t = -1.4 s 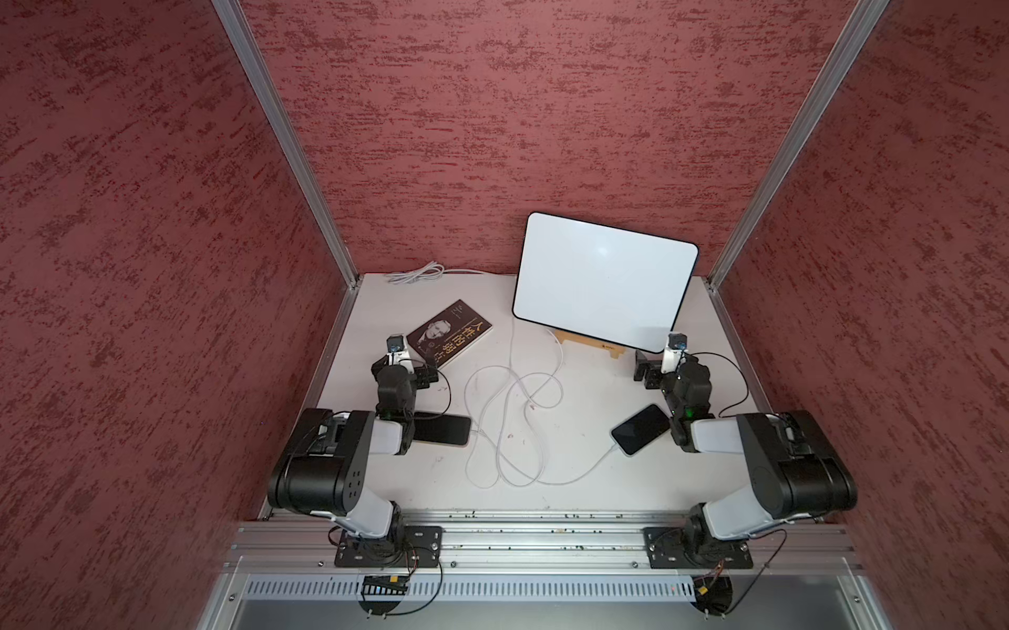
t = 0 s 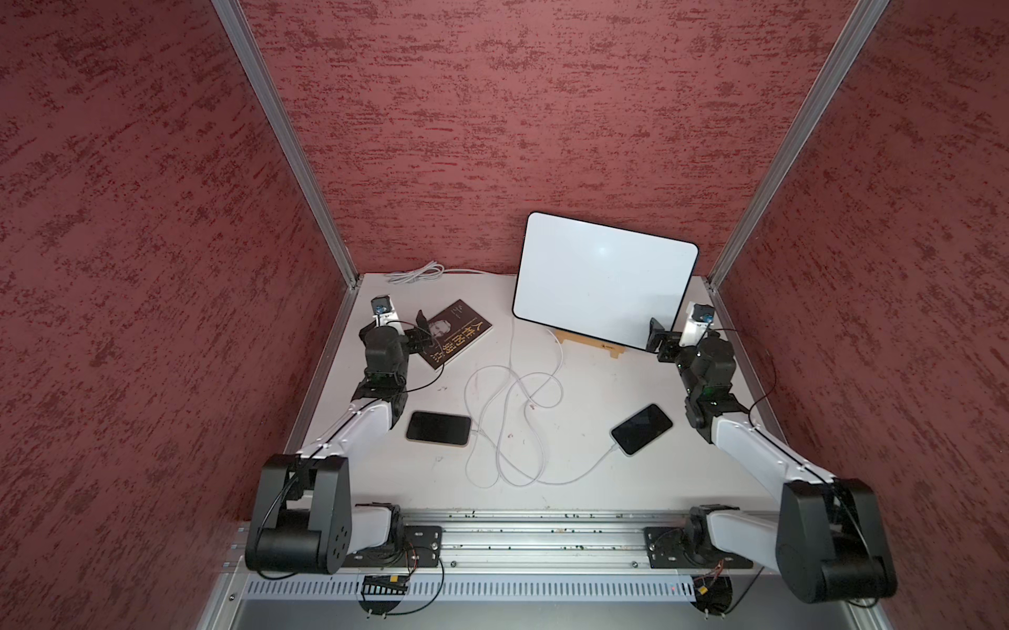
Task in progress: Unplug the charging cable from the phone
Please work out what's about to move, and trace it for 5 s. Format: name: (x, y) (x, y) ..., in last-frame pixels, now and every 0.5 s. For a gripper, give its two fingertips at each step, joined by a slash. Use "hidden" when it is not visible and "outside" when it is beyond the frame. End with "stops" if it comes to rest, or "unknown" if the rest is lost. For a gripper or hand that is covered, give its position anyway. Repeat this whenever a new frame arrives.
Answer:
black phone with light blue case: (640, 428) (640, 428) (640, 428) (640, 428) (640, 428) (640, 428) (640, 428) (640, 428) (639, 426) (636, 416) (639, 389)
robot's left gripper: (381, 320)/(420, 313) (407, 319)/(439, 303) (479, 376)/(517, 371) (490, 391)/(529, 389) (489, 397)/(528, 394) (488, 399)/(526, 396) (487, 403)/(526, 399) (487, 405)/(526, 401) (486, 408)/(525, 403) (486, 408)/(525, 404) (500, 394)/(537, 390)
robot's right gripper: (654, 320)/(693, 324) (663, 314)/(693, 338) (660, 379)/(694, 408) (650, 412)/(683, 442) (635, 414)/(668, 442) (632, 413)/(664, 440) (631, 416)/(662, 442) (629, 416)/(659, 443) (630, 418)/(655, 441) (627, 410)/(652, 433) (631, 371)/(655, 396)

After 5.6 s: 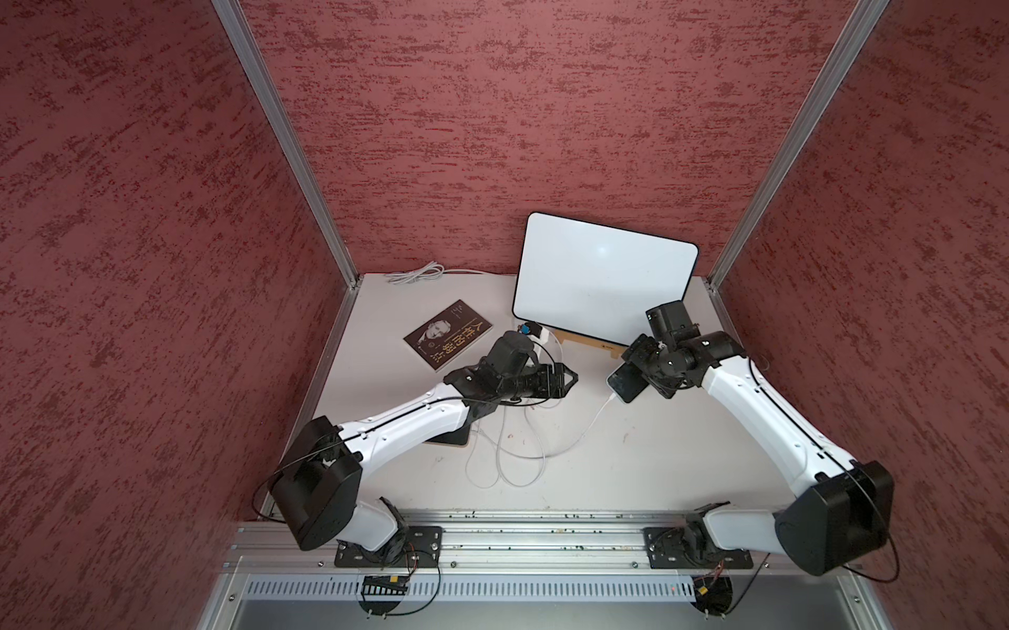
black phone with light blue case: (635, 375) (627, 373) (626, 373) (626, 373) (625, 372) (624, 371) (624, 369) (635, 372) (629, 403) (621, 412) (613, 421)
robot's left gripper: (551, 378)/(577, 379) (580, 399)/(601, 402) (589, 406)/(605, 409) (595, 408)/(600, 409) (596, 409)/(598, 410) (595, 410)/(596, 410) (589, 414)/(591, 414) (573, 401)/(575, 402) (552, 381)/(554, 381) (543, 379)/(545, 379) (542, 379)/(544, 378)
robot's right gripper: (627, 357)/(653, 381) (618, 355)/(646, 377) (617, 355)/(645, 376) (617, 354)/(644, 376) (615, 354)/(643, 375) (615, 353)/(642, 374) (616, 349)/(644, 370) (629, 351)/(658, 371) (616, 387)/(648, 398) (600, 411)/(631, 414) (598, 417)/(628, 418)

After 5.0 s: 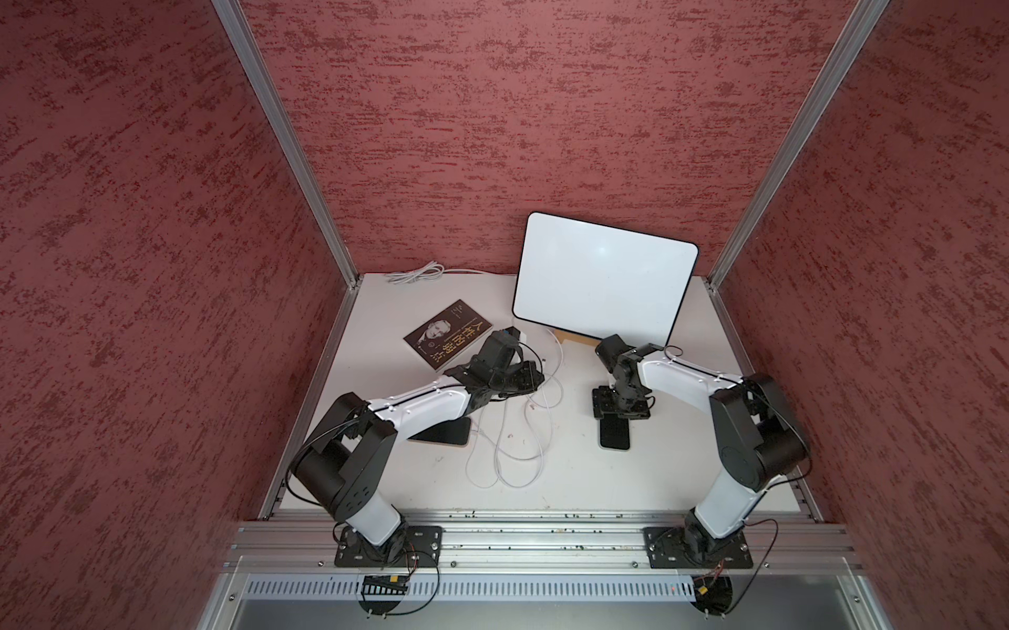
robot's left gripper: (542, 379)/(544, 378) (551, 372)/(552, 372) (567, 351)/(569, 350) (566, 344)/(582, 341) (542, 354)/(574, 347) (488, 375)/(524, 365) (442, 414)/(478, 394) (426, 444)/(457, 415) (432, 447)/(457, 414) stops
robot's right gripper: (598, 417)/(628, 418) (596, 408)/(634, 409) (607, 400)/(646, 405) (609, 398)/(647, 406) (605, 395)/(644, 404) (597, 392)/(635, 400) (596, 393)/(634, 402) (604, 386)/(642, 396) (608, 389)/(647, 401) stops

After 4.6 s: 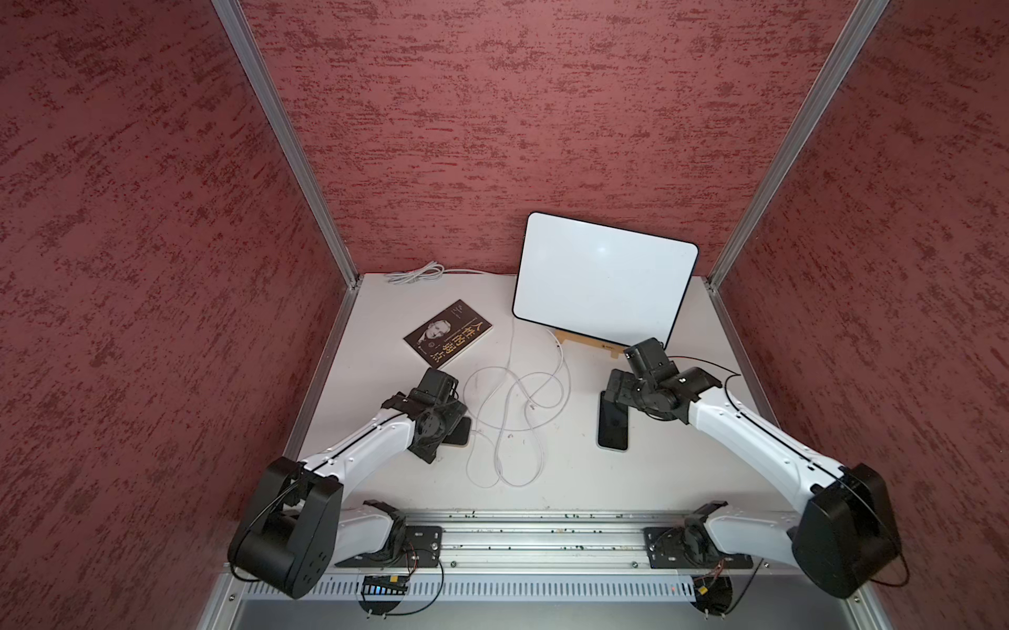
black phone with pink case: (438, 428) (441, 427) (443, 424) (444, 418) (444, 413) (447, 403) (461, 376) (472, 360) (478, 358) stops
robot's left gripper: (435, 448)/(458, 414) (436, 442)/(457, 407) (435, 441)/(457, 407) (438, 438)/(456, 411) (437, 435)/(457, 409) (430, 412)/(453, 389) (434, 380)/(462, 361) (458, 354)/(489, 342) stops
robot's right gripper: (609, 388)/(648, 401) (611, 389)/(650, 401) (612, 388)/(651, 402) (614, 388)/(653, 401) (616, 386)/(655, 400) (616, 388)/(656, 402) (613, 388)/(650, 401) (581, 381)/(614, 388) (521, 387)/(543, 384) (492, 389)/(504, 385) (494, 390)/(501, 388)

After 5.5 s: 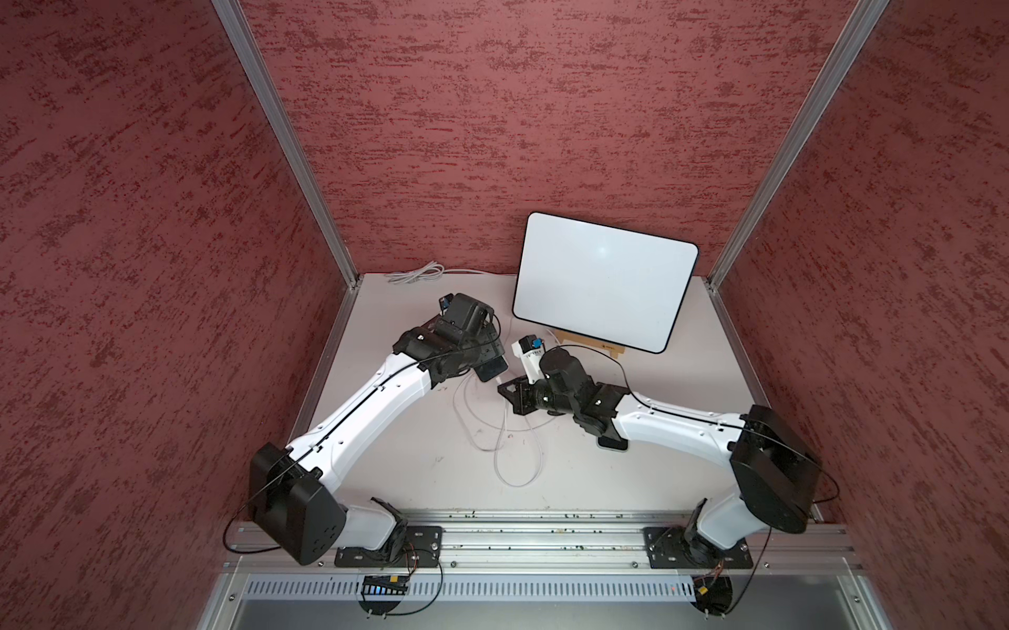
black phone with pink case: (482, 359) (482, 359) (482, 359) (481, 358) (473, 353) (459, 365) (459, 377) (465, 383) (502, 384) (535, 389) (537, 390)
robot's left gripper: (466, 355)/(497, 342) (466, 355)/(497, 342) (466, 354)/(497, 341) (464, 354)/(495, 340) (455, 350)/(486, 336) (439, 363)/(470, 347) (439, 376)/(470, 361) (446, 379)/(477, 365) (487, 376)/(519, 367) (519, 384)/(551, 379) (519, 383)/(551, 379)
robot's right gripper: (499, 389)/(500, 388) (499, 389)/(500, 389) (500, 389)/(501, 389) (500, 390)/(501, 390) (502, 390)/(503, 389) (502, 378)/(503, 378) (504, 384)/(505, 384) (501, 382)/(522, 383) (545, 384)/(571, 386) (572, 406)/(595, 409) (574, 414)/(596, 417)

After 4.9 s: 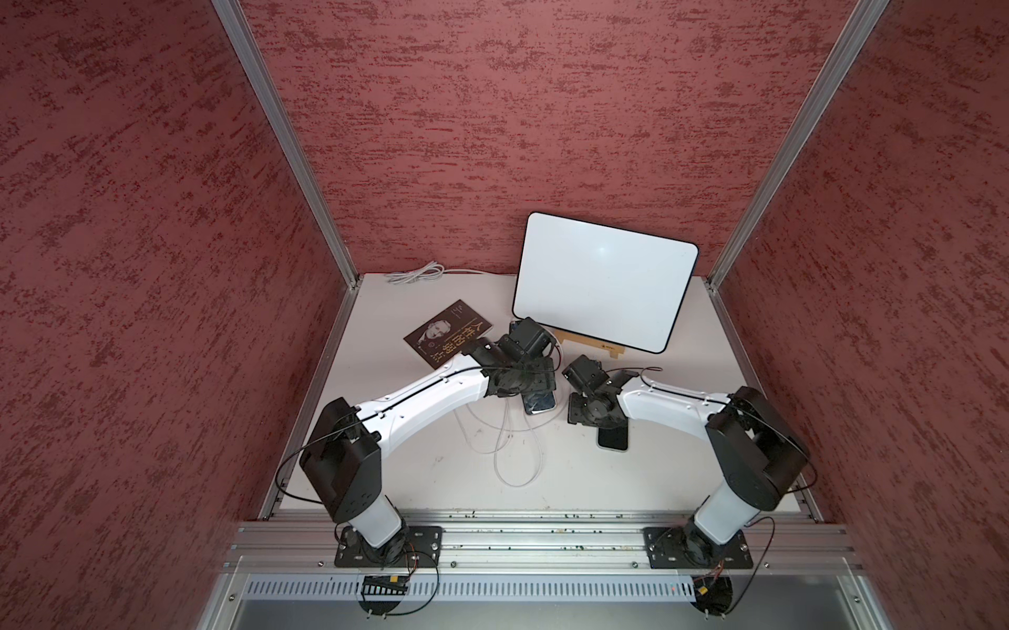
black phone with pink case: (536, 389) (543, 394) (566, 391) (584, 406) (590, 415) stops
robot's left gripper: (519, 383)/(551, 379) (523, 386)/(555, 382) (547, 385)/(579, 382) (573, 401)/(605, 403) (573, 414)/(604, 418) (576, 417)/(607, 422) (574, 414)/(612, 420) (548, 387)/(588, 390) (432, 355)/(471, 345) (365, 371)/(402, 355) (387, 357)/(424, 351)
robot's right gripper: (573, 414)/(595, 417) (581, 413)/(602, 418) (595, 394)/(622, 403) (641, 409)/(671, 424) (642, 411)/(671, 427) (641, 409)/(670, 426) (641, 409)/(670, 426) (638, 390)/(672, 408) (634, 365)/(672, 380) (645, 350)/(686, 361) (672, 359)/(713, 373)

